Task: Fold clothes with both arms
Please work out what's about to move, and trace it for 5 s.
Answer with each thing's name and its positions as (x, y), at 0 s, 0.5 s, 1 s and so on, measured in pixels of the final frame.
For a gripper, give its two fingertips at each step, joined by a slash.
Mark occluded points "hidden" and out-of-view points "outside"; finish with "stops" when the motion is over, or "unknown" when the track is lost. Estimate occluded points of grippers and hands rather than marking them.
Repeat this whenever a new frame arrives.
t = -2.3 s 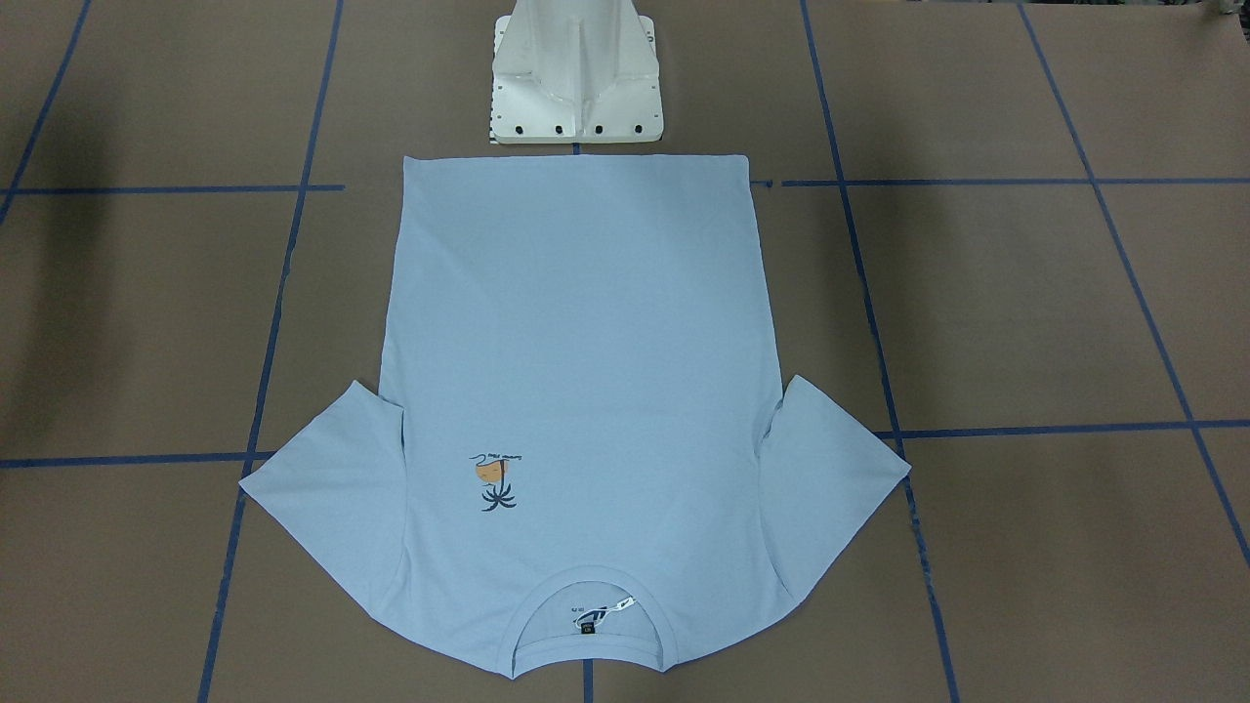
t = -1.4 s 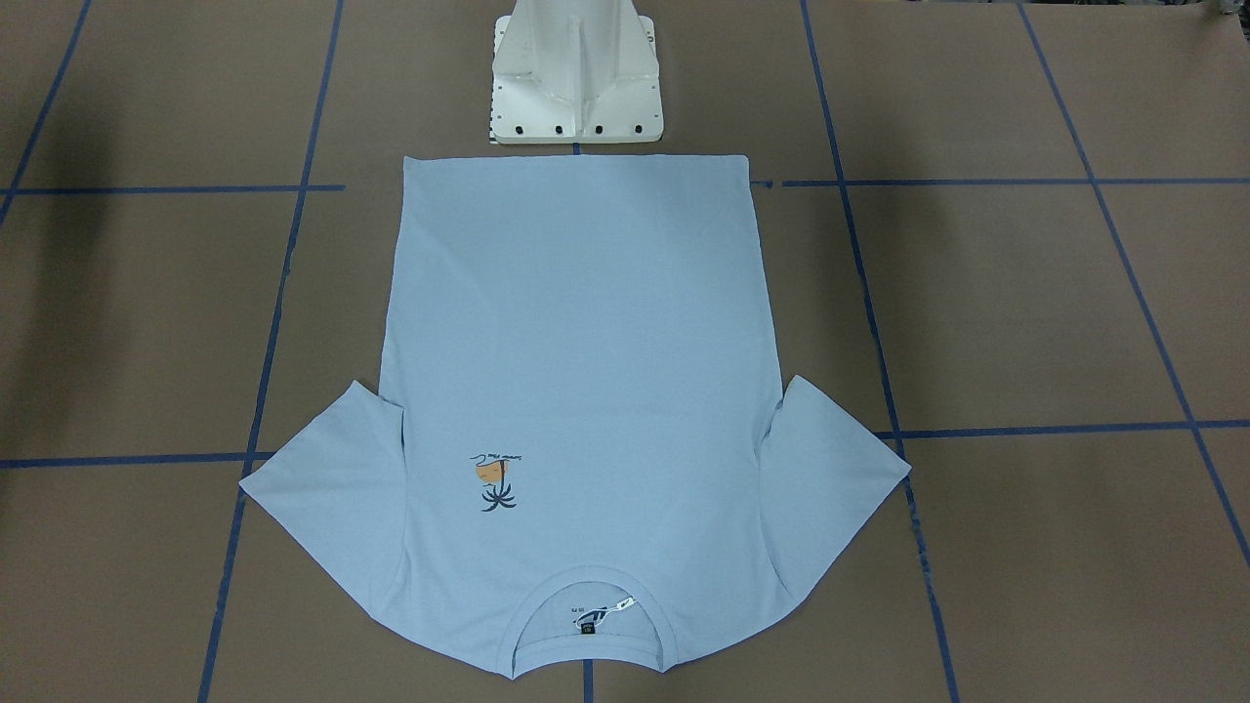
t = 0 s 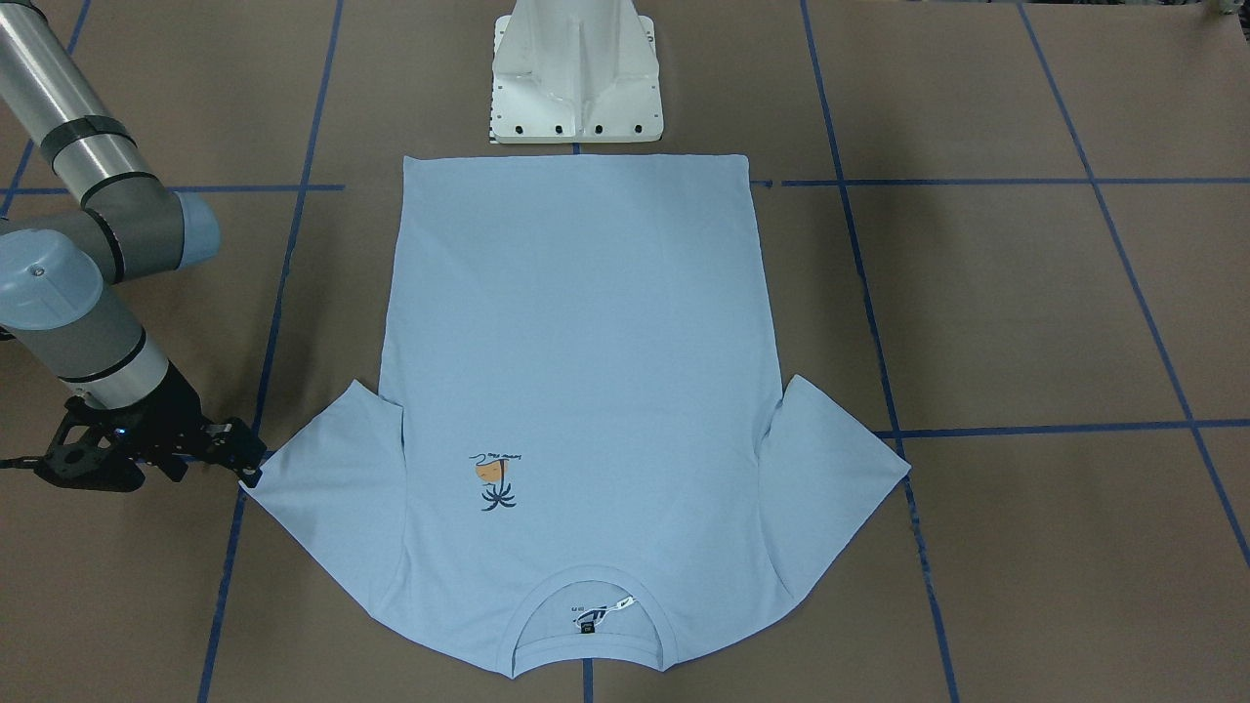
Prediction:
robot's left gripper: outside outside outside outside outside outside outside outside outside/(1187, 327) (1058, 435)/(996, 426) (971, 462)/(917, 457)
robot's right gripper: (255, 481)/(187, 476) (274, 489)/(211, 483) (277, 491)/(226, 486) (265, 488)/(252, 486) (317, 477)/(316, 477) (430, 503)/(429, 503) (493, 497)/(481, 496) (544, 472)/(482, 471) (512, 421)/(441, 425) (460, 397)/(389, 401) (447, 398)/(376, 403)

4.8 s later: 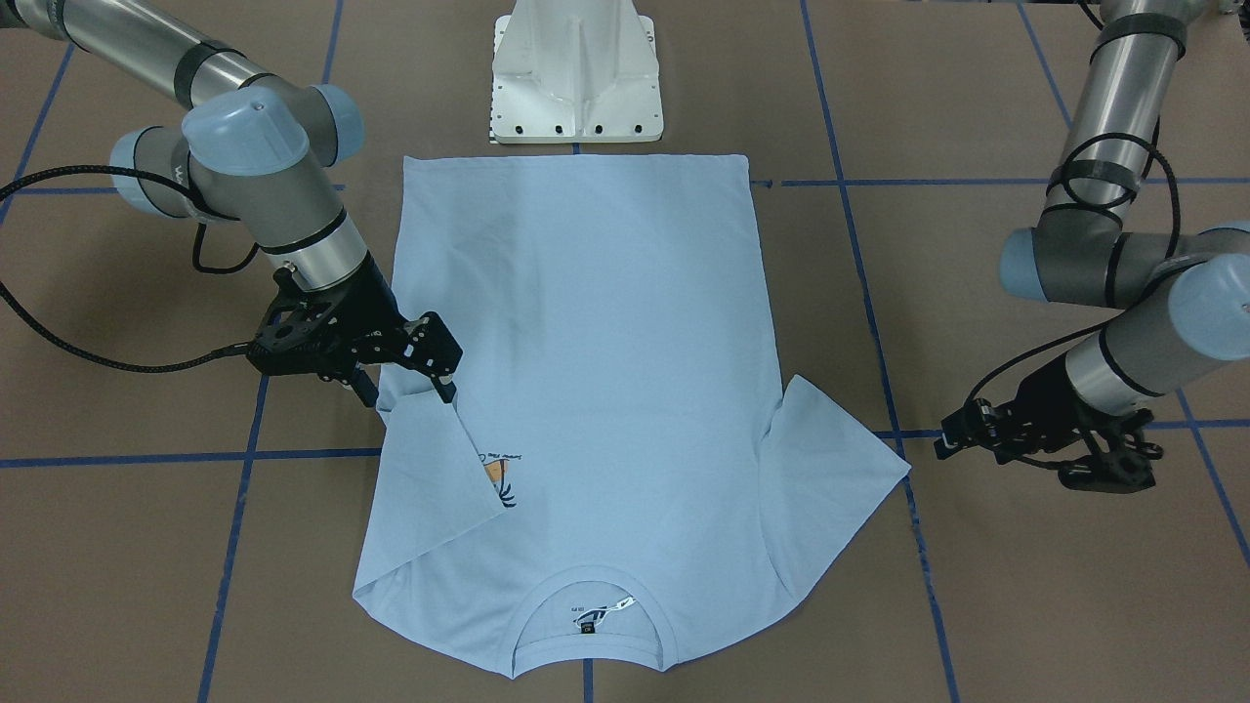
robot's left gripper: (997, 458)/(940, 452) (945, 461)/(891, 455) (927, 458)/(878, 452) (919, 460)/(873, 454) (915, 470)/(877, 465) (895, 472)/(883, 470) (855, 470)/(853, 470) (753, 452)/(752, 452) (716, 469)/(715, 469) (699, 470)/(684, 468) (697, 397)/(640, 387)
robot's right gripper: (449, 399)/(378, 403) (445, 400)/(375, 403) (441, 401)/(371, 404) (436, 403)/(366, 405) (431, 407)/(360, 408) (427, 407)/(357, 409) (423, 407)/(353, 408) (419, 405)/(350, 406) (420, 403)/(351, 404) (420, 402)/(351, 404) (444, 367)/(378, 368)

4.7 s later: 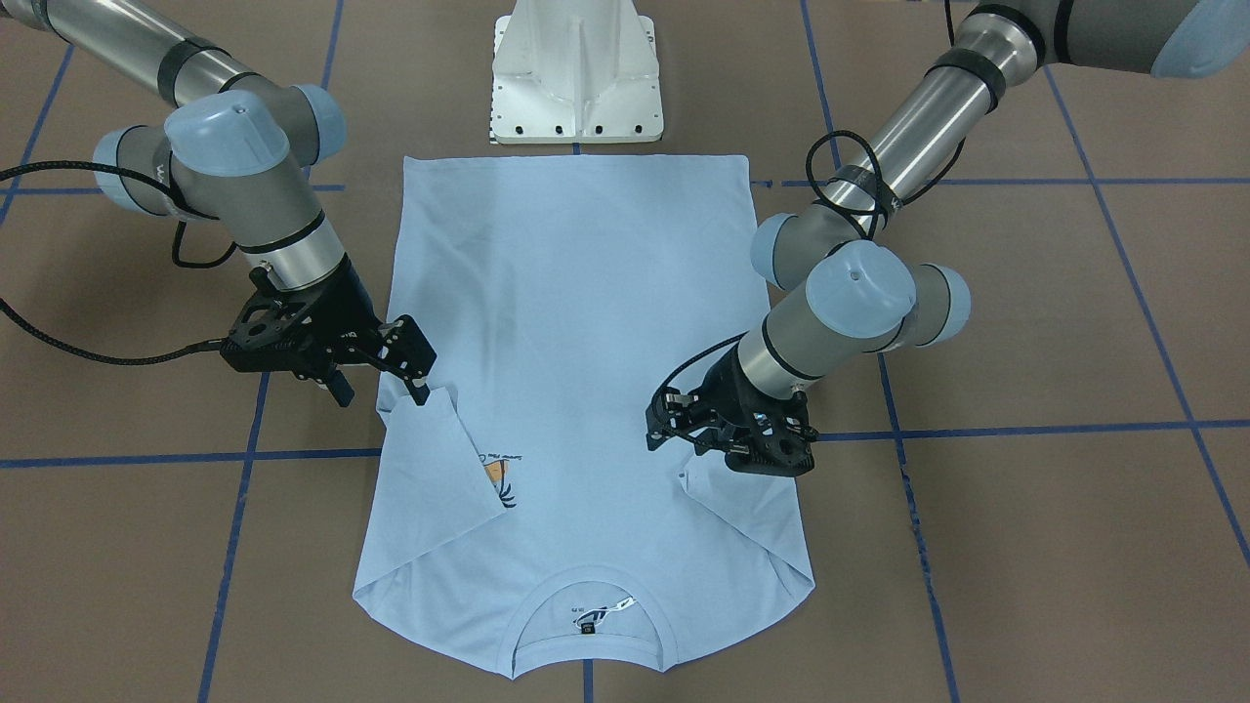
robot's left gripper: (691, 451)/(654, 446) (705, 357)/(649, 344) (736, 256)/(684, 235) (747, 211)/(699, 192) (743, 199)/(695, 180) (742, 198)/(693, 177) (741, 194)/(693, 175) (714, 165)/(667, 155) (728, 153)/(681, 159) (755, 150)/(710, 163) (756, 157)/(717, 169)
robot's right gripper: (423, 400)/(353, 402) (458, 326)/(397, 325) (475, 208)/(422, 203) (477, 166)/(427, 159) (442, 167)/(393, 157) (432, 167)/(393, 158) (414, 167)/(412, 167) stops

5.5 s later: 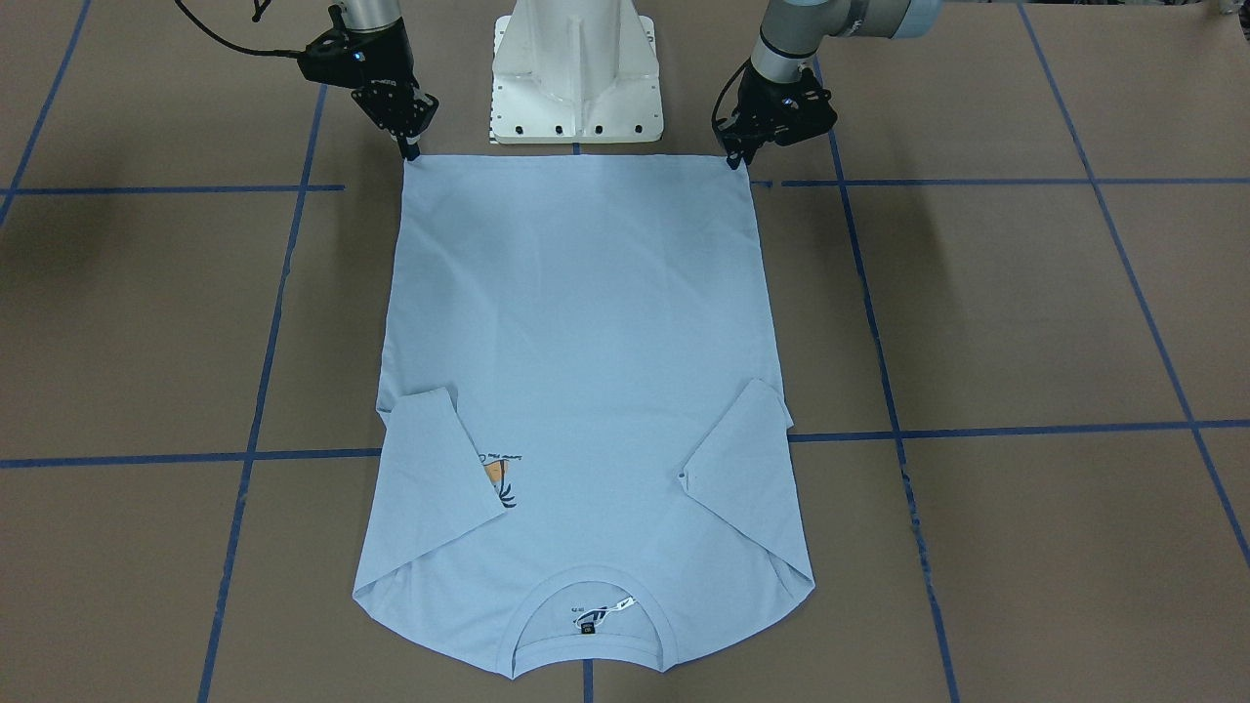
light blue t-shirt: (582, 416) (581, 410) (581, 412) (582, 430) (584, 449) (588, 471) (590, 484) stops
robot's left gripper: (746, 163)/(724, 170) (729, 157)/(728, 157) (715, 123)/(714, 123) (726, 125)/(725, 125) (735, 230)/(734, 230) (783, 360)/(782, 360) (820, 454)/(818, 454) (820, 489)/(819, 489) (820, 506)/(818, 506) (821, 511)/(818, 512) (826, 507)/(797, 515)
robot's right gripper: (413, 160)/(412, 160) (413, 160)/(412, 160) (393, 140)/(392, 139) (393, 154)/(392, 154) (394, 270)/(392, 269) (372, 415)/(370, 415) (368, 510)/(367, 509) (378, 542)/(377, 541) (369, 557)/(368, 556) (378, 562)/(374, 561) (422, 529)/(389, 516)

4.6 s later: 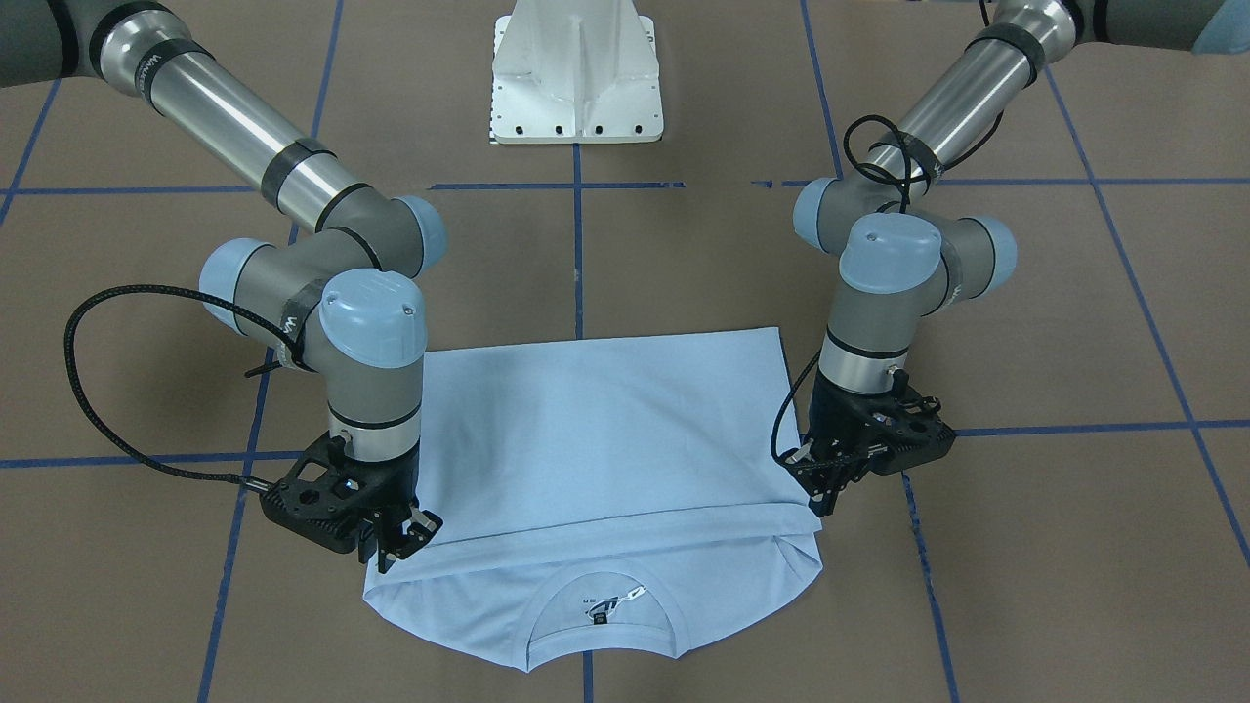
light blue t-shirt: (592, 492) (592, 492) (592, 492) (592, 492) (592, 492) (586, 484) (568, 456) (550, 429) (497, 315) (481, 280) (482, 283)
robot's left gripper: (821, 512)/(818, 513) (822, 503)/(791, 512) (785, 469)/(752, 475) (794, 454)/(750, 460) (796, 454)/(751, 460) (802, 454)/(759, 461) (805, 454)/(762, 460) (776, 424)/(723, 425) (729, 328)/(680, 327) (714, 290)/(671, 295) (704, 254)/(659, 263)
robot's right gripper: (381, 563)/(374, 560) (425, 516)/(391, 503) (423, 409)/(387, 397) (410, 375)/(377, 358) (411, 369)/(379, 352) (402, 369)/(383, 358) (394, 360)/(393, 359) (391, 263)/(390, 263) (399, 102)/(397, 102) (414, 62)/(398, 56) (438, 131)/(389, 110)

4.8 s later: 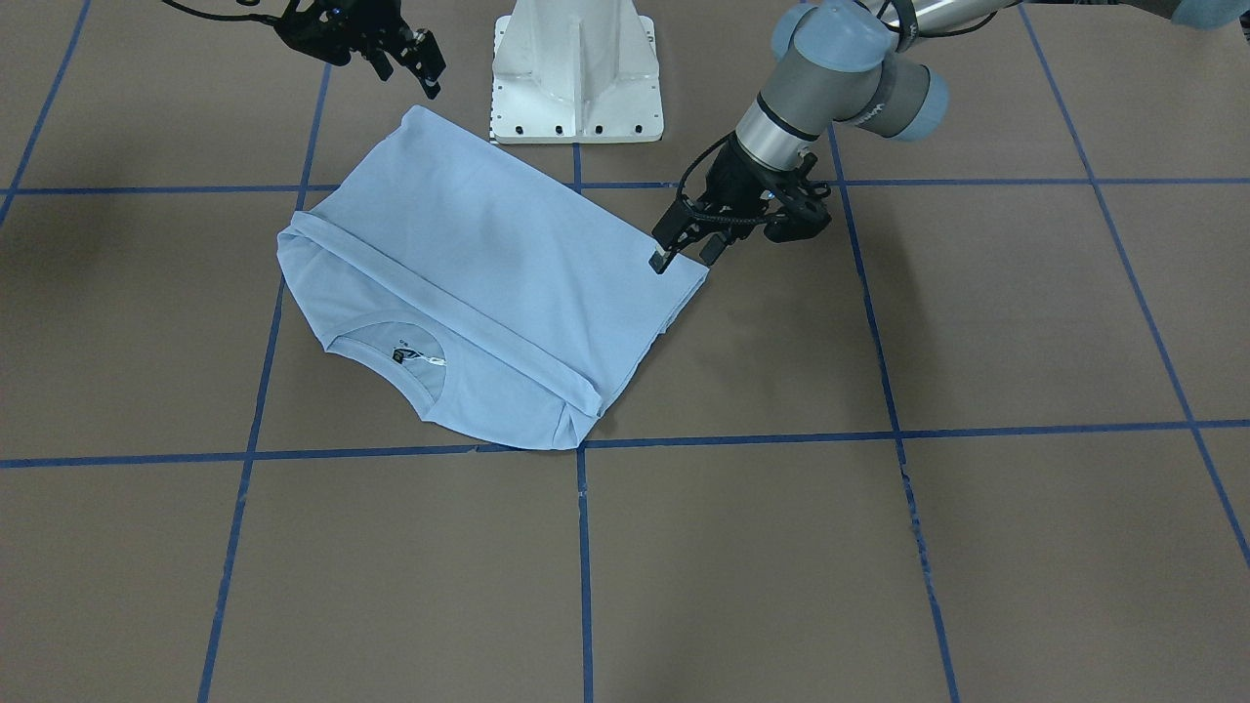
light blue t-shirt: (482, 283) (482, 283) (482, 283) (485, 285) (490, 289) (528, 325) (560, 369) (578, 409) stops
robot's left gripper: (701, 264)/(655, 271) (709, 251)/(666, 262) (710, 262)/(673, 273) (708, 269)/(677, 278) (704, 283)/(703, 284) (744, 342)/(743, 342) (753, 481)/(752, 481) (743, 566)/(742, 566) (737, 577)/(726, 580) (767, 528)/(744, 534) (771, 491)/(749, 495)
robot's right gripper: (433, 99)/(393, 83) (439, 167)/(390, 144) (438, 180)/(389, 157) (446, 204)/(397, 181) (447, 205)/(398, 182) (447, 206)/(398, 183) (445, 213)/(396, 190) (455, 212)/(406, 191) (496, 219)/(444, 204) (541, 227)/(481, 217) (542, 218)/(480, 231)

